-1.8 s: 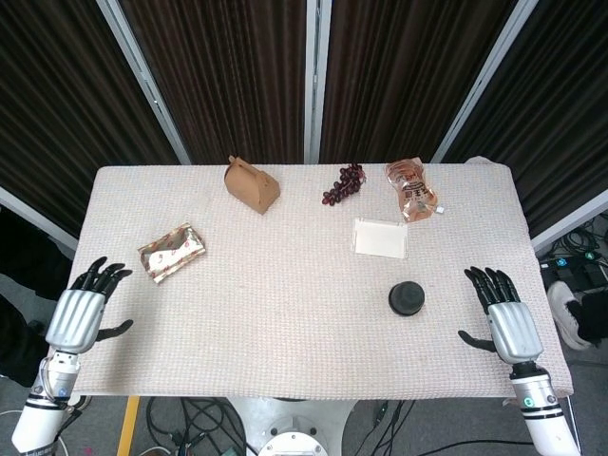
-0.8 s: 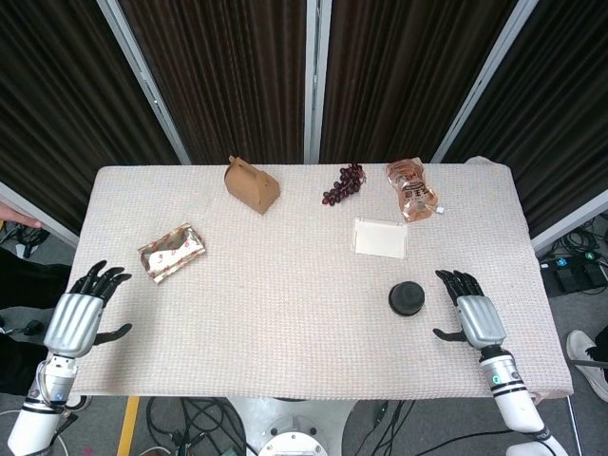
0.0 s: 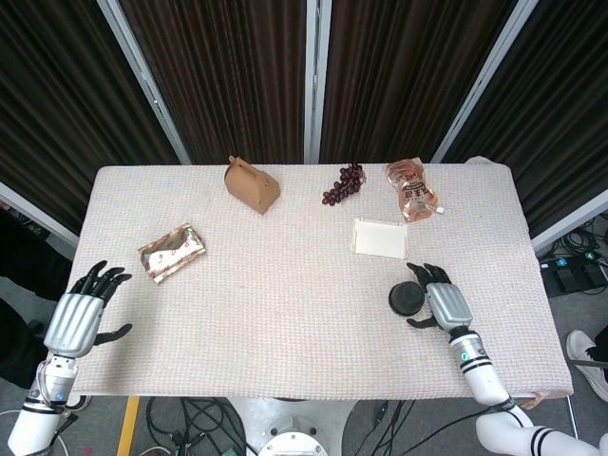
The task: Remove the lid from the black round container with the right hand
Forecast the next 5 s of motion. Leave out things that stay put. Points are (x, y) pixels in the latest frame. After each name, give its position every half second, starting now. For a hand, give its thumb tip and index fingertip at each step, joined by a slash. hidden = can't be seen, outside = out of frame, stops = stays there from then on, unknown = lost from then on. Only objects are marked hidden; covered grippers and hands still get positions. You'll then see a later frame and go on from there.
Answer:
black cup-shaped lid: (407, 297) (407, 297) (406, 297) (406, 297) (410, 287) (420, 269) (420, 272) (430, 262) (442, 256) (360, 301) (350, 305)
black round container base with dice: (406, 299) (406, 299) (405, 299) (405, 298) (409, 289) (418, 270) (419, 272) (428, 263) (440, 256) (360, 301) (350, 305)
right robot hand: (408, 320)/(408, 264) (407, 319)/(408, 265) (404, 316)/(408, 276) (404, 315)/(407, 279) (406, 306)/(407, 270) (413, 291)/(417, 247) (416, 293)/(415, 251) (422, 284)/(427, 238) (432, 276)/(442, 232) (361, 321)/(355, 279) (353, 325)/(342, 286)

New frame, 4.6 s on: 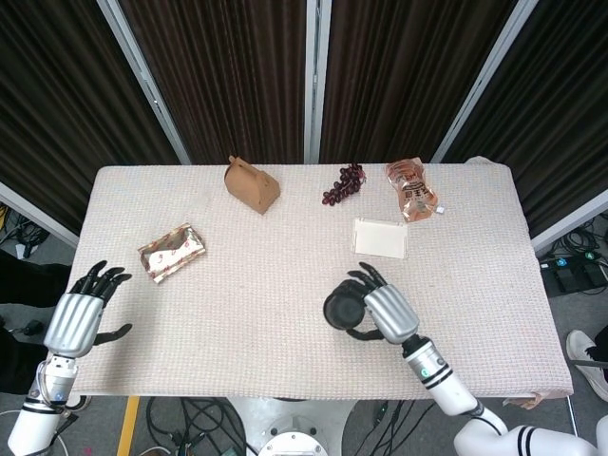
black cup-shaped lid: (344, 310) (351, 304) (416, 277) (397, 283) (394, 296) (403, 303) (404, 304) (405, 303) (418, 294) (434, 286) (450, 294)
black round container base with dice: (344, 310) (351, 304) (416, 278) (397, 283) (394, 297) (402, 304) stops
right robot hand: (347, 330)/(337, 289) (354, 324)/(343, 285) (415, 297)/(410, 259) (398, 302)/(389, 264) (396, 316)/(387, 279) (404, 321)/(396, 285) (406, 322)/(397, 276) (406, 321)/(396, 274) (417, 310)/(412, 270) (432, 302)/(432, 267) (451, 307)/(451, 268)

